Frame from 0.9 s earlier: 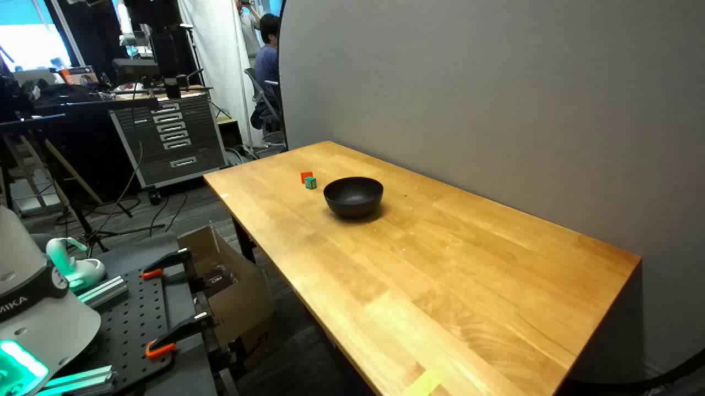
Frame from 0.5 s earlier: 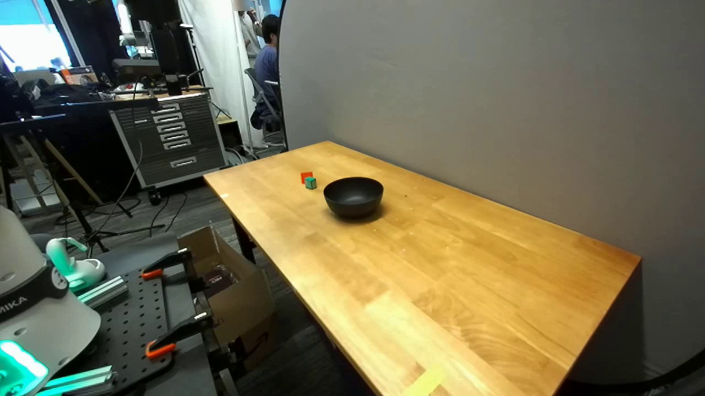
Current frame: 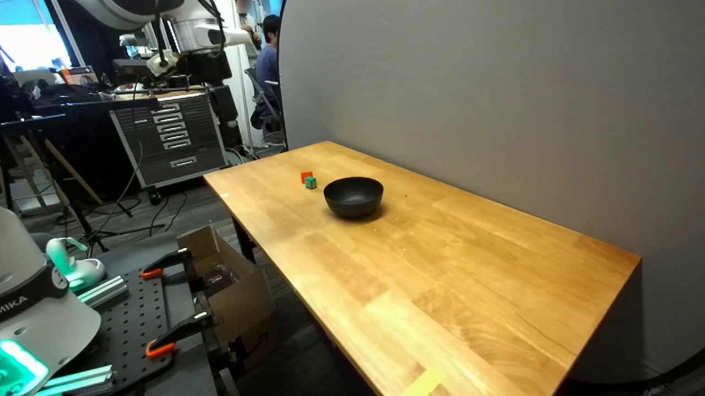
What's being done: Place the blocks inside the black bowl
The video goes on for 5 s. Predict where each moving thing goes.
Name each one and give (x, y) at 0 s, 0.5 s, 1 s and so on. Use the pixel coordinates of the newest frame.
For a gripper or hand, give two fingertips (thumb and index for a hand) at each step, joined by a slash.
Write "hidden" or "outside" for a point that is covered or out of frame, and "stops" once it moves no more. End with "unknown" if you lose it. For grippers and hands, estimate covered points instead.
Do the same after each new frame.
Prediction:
green block: (311, 183) (311, 183) (311, 183) (311, 183) (311, 183) (315, 178) (344, 153) (353, 171) (352, 202) stops
operator's hand: outside (1, 155)/(11, 162) (19, 147)/(30, 147) (19, 149)/(29, 146) (6, 158)/(13, 155) outside outside outside outside outside outside
gripper: (237, 137)/(229, 132) (281, 166)/(269, 161) (308, 181)/(293, 175) (318, 183)/(302, 177) (321, 185)/(312, 182) (319, 184)/(313, 182) (353, 147)/(346, 147) (366, 168)/(360, 168) (360, 185)/(351, 182) (336, 156)/(322, 152) (301, 150)/(287, 142)

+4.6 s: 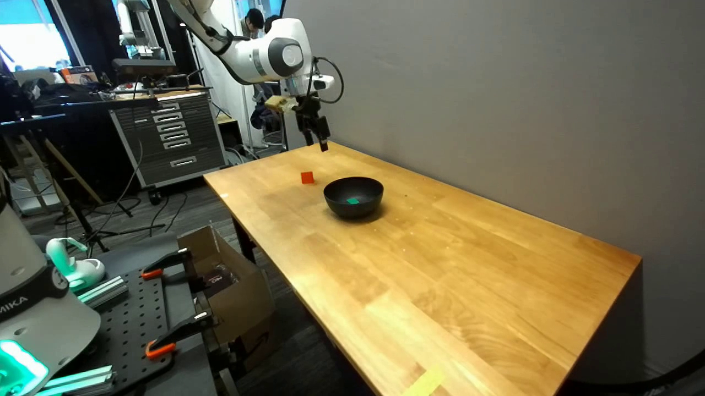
operator's hand: outside outside (6, 144)/(18, 143) (6, 142)/(18, 140) (9, 146)/(19, 144) (3, 139)/(13, 140) (0, 140)/(8, 141) (2, 140)/(12, 138) (11, 139)/(22, 135) (24, 137)/(35, 132) (18, 139)/(29, 135)
gripper: (327, 151)/(313, 146) (298, 155)/(284, 147) (292, 180)/(278, 172) (303, 178)/(287, 172) (310, 180)/(302, 178) (309, 180)/(304, 179) (308, 181)/(307, 180) (312, 175)/(301, 173) (311, 169)/(294, 167) (314, 176)/(296, 174) (320, 177)/(305, 175)

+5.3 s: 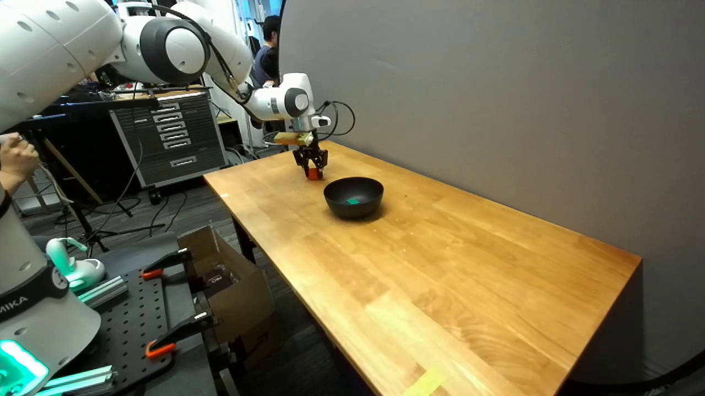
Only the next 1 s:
red block: (314, 174) (330, 168) (346, 162)
gripper: (320, 176)/(309, 175) (345, 169)/(335, 170) (364, 160)/(355, 162)

